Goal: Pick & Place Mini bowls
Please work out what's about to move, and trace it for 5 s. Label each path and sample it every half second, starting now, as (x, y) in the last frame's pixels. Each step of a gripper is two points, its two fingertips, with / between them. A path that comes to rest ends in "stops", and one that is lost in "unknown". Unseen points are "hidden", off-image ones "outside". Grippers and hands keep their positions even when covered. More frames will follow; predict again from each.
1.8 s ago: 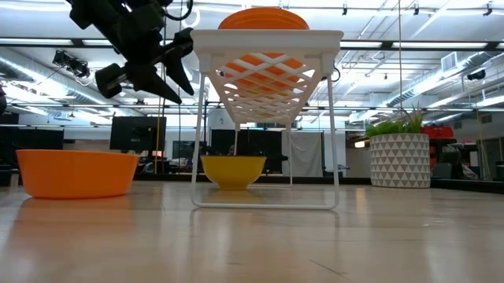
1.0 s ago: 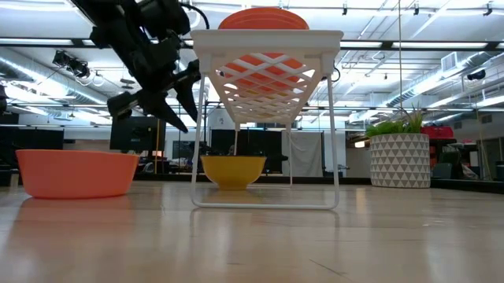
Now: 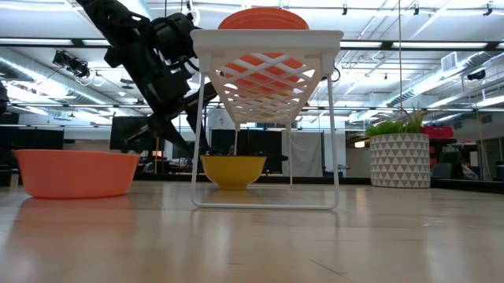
small yellow bowl: (233, 171) (233, 171) (233, 171) (232, 169) (225, 167) (208, 164) (188, 153) (181, 136) (191, 107) (208, 70) (226, 64)
robot's left gripper: (212, 146)/(200, 154) (213, 155)/(201, 163) (213, 156)/(202, 163) (208, 160)/(206, 160) (202, 163)/(201, 163) (179, 156)/(178, 156) (166, 142)/(165, 142) (154, 127)/(153, 127) (162, 107)/(162, 108) (184, 60)/(184, 60) (203, 37)/(203, 37)

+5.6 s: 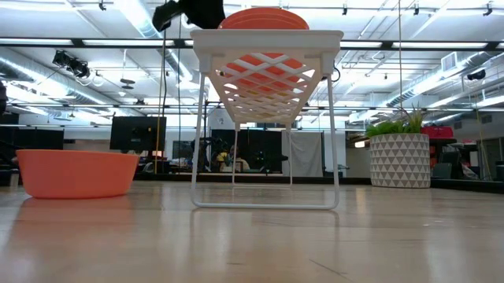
small yellow bowl: (248, 64) (251, 80) (254, 87) stops
robot's left gripper: (231, 37)/(231, 37) (241, 51)/(241, 52) (245, 61)/(245, 61) (243, 62)/(242, 63) (243, 63)/(242, 63) (246, 61)/(241, 64) (243, 52)/(238, 55) (243, 40)/(242, 40) (252, 44)/(252, 44) (253, 53)/(253, 53) (249, 58)/(249, 58)

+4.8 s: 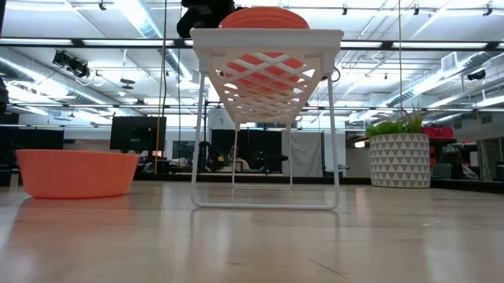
robot's left gripper: (250, 57)/(250, 57) (243, 53)/(243, 53) (211, 37)/(211, 37) (173, 19)/(173, 19) (158, 5)/(157, 3) outside (87, 37)/(86, 34) (54, 79)/(53, 77) (67, 115)/(68, 113) (75, 124)/(81, 118) (78, 138)/(84, 133)

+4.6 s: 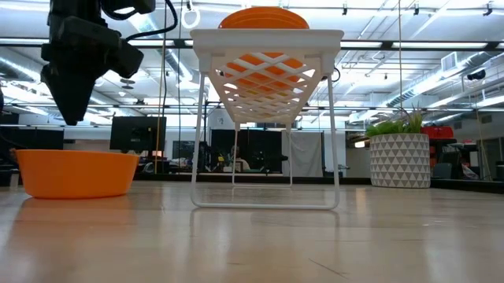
wide orange bowl: (77, 174) (77, 174) (77, 174) (77, 174) (77, 174) (77, 174) (76, 174) (67, 170) (60, 141) (87, 77) (135, 32)
robot's left gripper: (76, 124)/(83, 119) (71, 144)/(77, 140) (65, 163)/(72, 159) (66, 164)/(73, 160) (68, 164)/(75, 160) (68, 170)/(74, 168) (71, 169)/(73, 168) (75, 167)/(75, 167) (63, 140)/(63, 139) (90, 91)/(90, 91) (127, 42)/(127, 42)

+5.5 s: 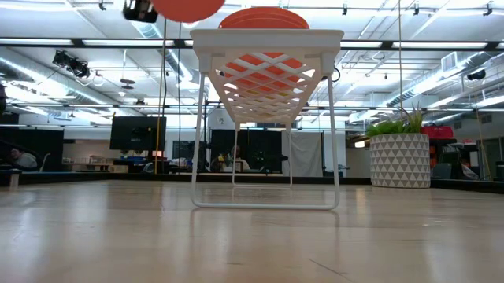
wide orange bowl: (186, 1) (234, 0) (259, 0) (260, 5) (258, 14) (255, 34) (257, 60) stops
robot's left gripper: (172, 8)/(173, 8) outside (248, 8)/(248, 8) (250, 24)/(251, 22) (249, 35)/(249, 35) (243, 41)/(243, 40) (242, 43)/(244, 36) (230, 21)/(232, 11) outside outside outside

